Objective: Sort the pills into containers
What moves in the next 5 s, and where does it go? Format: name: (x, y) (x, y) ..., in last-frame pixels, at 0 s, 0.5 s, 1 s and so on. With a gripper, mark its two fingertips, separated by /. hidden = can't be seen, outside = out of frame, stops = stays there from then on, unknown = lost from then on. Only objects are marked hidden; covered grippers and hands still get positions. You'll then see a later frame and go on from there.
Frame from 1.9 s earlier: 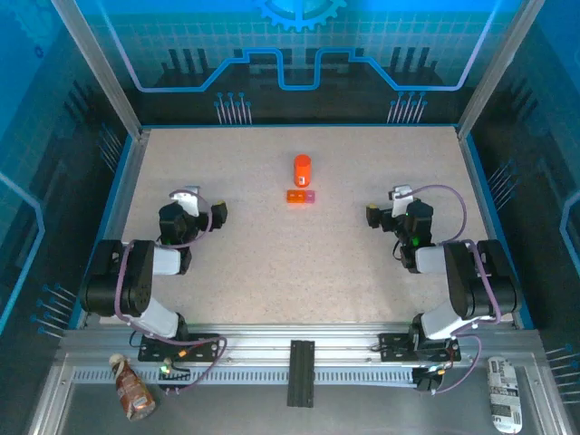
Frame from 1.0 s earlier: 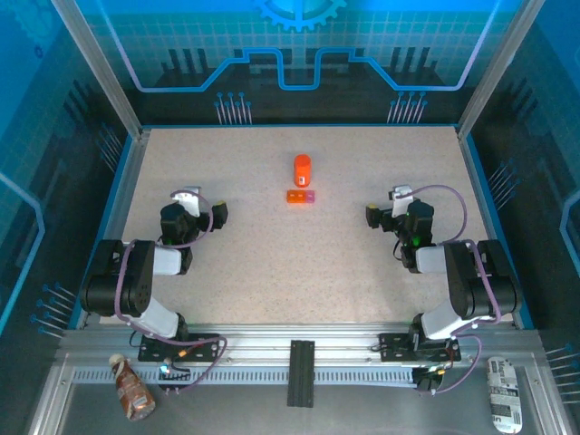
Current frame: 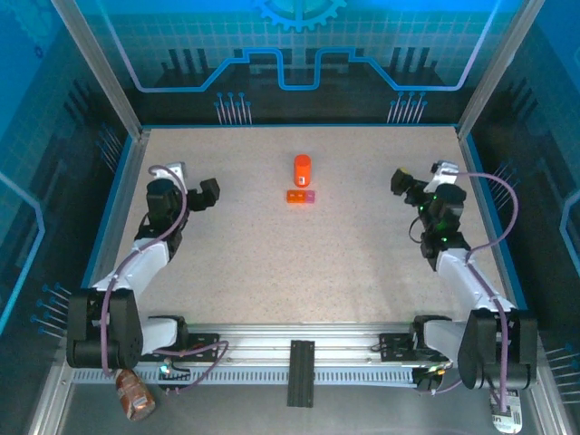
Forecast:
orange and pink pill organizer: (301, 197) (301, 197) (301, 197) (301, 197) (301, 197) (301, 197) (300, 197) (301, 197) (299, 203) (296, 215) (298, 222)
robot's left gripper: (182, 187)/(211, 182) (198, 185)/(223, 175) (229, 197)/(251, 186) (263, 191)/(283, 177) (274, 190)/(293, 176) (281, 193)/(298, 179) (285, 194)/(302, 180) (286, 194)/(303, 180) (285, 198)/(303, 185) (285, 206)/(304, 193) (284, 213)/(303, 201)
robot's right gripper: (402, 170)/(432, 178) (335, 172)/(361, 177) (297, 198)/(323, 198) (320, 189)/(342, 197) (322, 184)/(335, 192) (315, 187)/(321, 192) (308, 191)/(314, 196) (307, 192)/(314, 198) (306, 201)/(313, 206) (303, 216)/(311, 222) (300, 221)/(322, 229)

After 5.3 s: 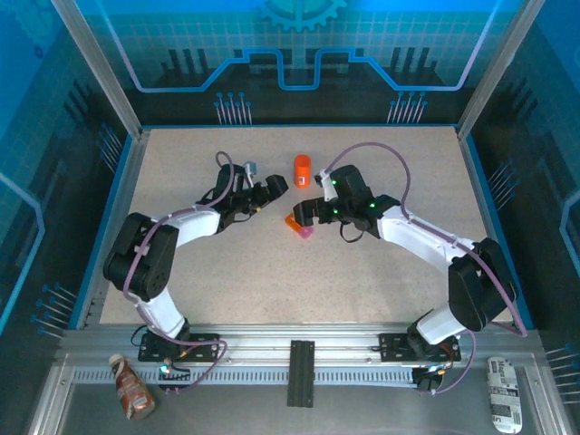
orange and pink pill organizer: (299, 225) (299, 225) (299, 224) (297, 222) (295, 223) (295, 222) (305, 212) (309, 211) (309, 215) stops
robot's left gripper: (267, 200)/(286, 187) (253, 197)/(273, 185) (253, 198)/(273, 186) (253, 198)/(273, 186) (253, 198)/(274, 186) (254, 199)/(274, 186) (262, 206)/(275, 188) (283, 212)/(294, 196) (293, 210)/(304, 193) stops
robot's right gripper: (298, 212)/(325, 206) (296, 234)/(312, 221) (297, 238)/(311, 224) (296, 236)/(312, 223) (292, 238)/(307, 228) (298, 234)/(305, 229) (302, 218)/(310, 214) (310, 226)/(318, 221) (306, 231)/(314, 226) stops

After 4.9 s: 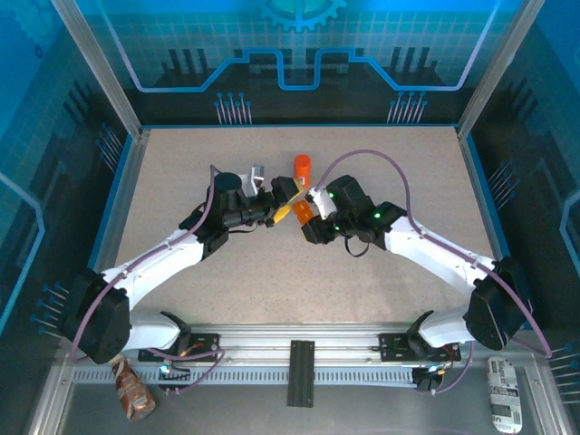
orange and pink pill organizer: (306, 217) (306, 217) (306, 218) (305, 218) (295, 231) (285, 243) (284, 243) (287, 238) (288, 234) stops
robot's left gripper: (290, 207)/(302, 190) (293, 209)/(306, 192) (296, 204)/(308, 187) (282, 194)/(296, 176) (248, 198)/(264, 178) (249, 203)/(266, 184) (249, 204)/(266, 185) (249, 206)/(266, 188) (251, 204)/(271, 188) (251, 229)/(279, 224) (249, 240)/(280, 246)
robot's right gripper: (305, 230)/(313, 225) (304, 230)/(312, 225) (304, 228)/(312, 223) (304, 232)/(312, 228) (288, 255)/(294, 248) (287, 261)/(294, 249) (293, 260)/(306, 241) (302, 238)/(319, 224) (311, 225)/(332, 217) (303, 230)/(325, 227) (296, 224)/(318, 221)

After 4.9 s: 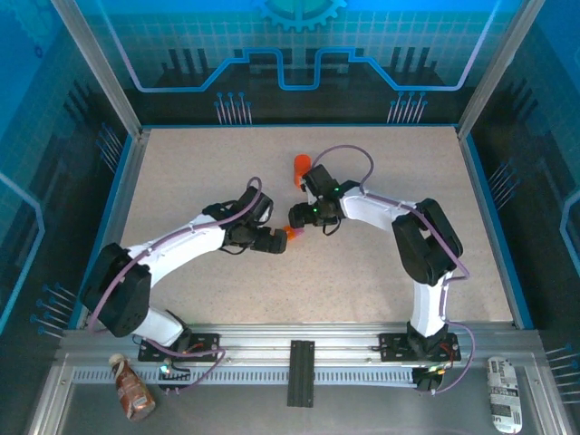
robot's left gripper: (249, 240)/(279, 245) (253, 237)/(283, 245) (256, 235)/(285, 244) (253, 234)/(282, 241) (250, 224)/(279, 231) (244, 221)/(273, 225) (244, 220)/(273, 224) (247, 195)/(277, 197) (228, 196)/(256, 190) (228, 196)/(253, 185) (232, 197)/(256, 185)
robot's right gripper: (295, 223)/(317, 220) (296, 228)/(318, 225) (296, 228)/(318, 225) (296, 228)/(317, 225) (295, 228)/(317, 225) (295, 228)/(316, 225) (294, 228)/(316, 225) (292, 200)/(321, 197) (296, 153)/(321, 149) (288, 162)/(311, 155) (292, 170)/(312, 163)

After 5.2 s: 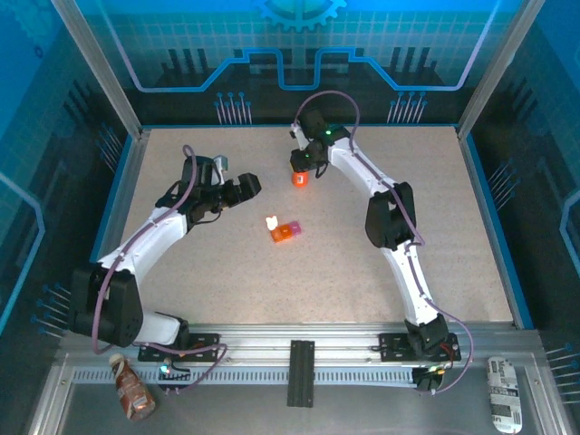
orange pill bottle: (301, 170) (305, 161) (318, 156) (331, 159) (326, 167) (317, 174) (312, 178) (312, 180) (313, 181) (311, 180) (308, 179)
robot's left gripper: (234, 197)/(257, 186) (237, 196)/(259, 185) (265, 176)/(288, 181) (301, 175)/(319, 194) (304, 171)/(320, 196) (311, 176)/(322, 199) (313, 178)/(322, 197) (314, 183)/(321, 196) (314, 184)/(321, 197) (313, 184)/(320, 197) (306, 180)/(315, 194)
robot's right gripper: (297, 167)/(304, 164) (301, 169)/(310, 167) (323, 142)/(333, 142) (338, 150)/(348, 150) (333, 161)/(341, 162) (323, 169)/(330, 169) (319, 173)/(326, 173) (318, 175)/(325, 176) (318, 176)/(325, 176) (316, 173)/(329, 173) (331, 163)/(351, 163)

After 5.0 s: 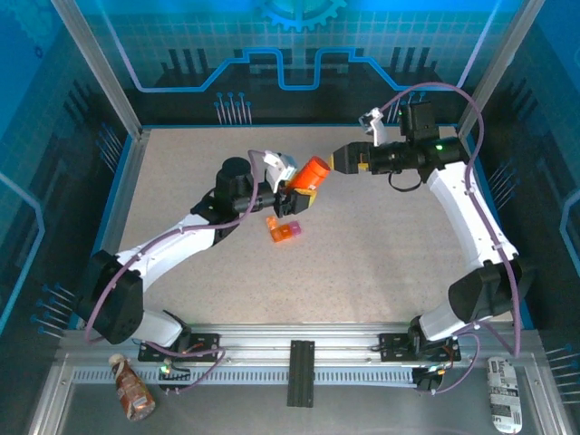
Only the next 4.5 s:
robot's right gripper: (330, 163)/(351, 163) (337, 158)/(354, 159) (305, 165)/(319, 167) (302, 167)/(310, 169) (307, 167)/(310, 163) (325, 145)/(337, 152) (308, 147)/(324, 154) (305, 155)/(319, 160) (307, 157)/(315, 160) (309, 158)/(317, 156)

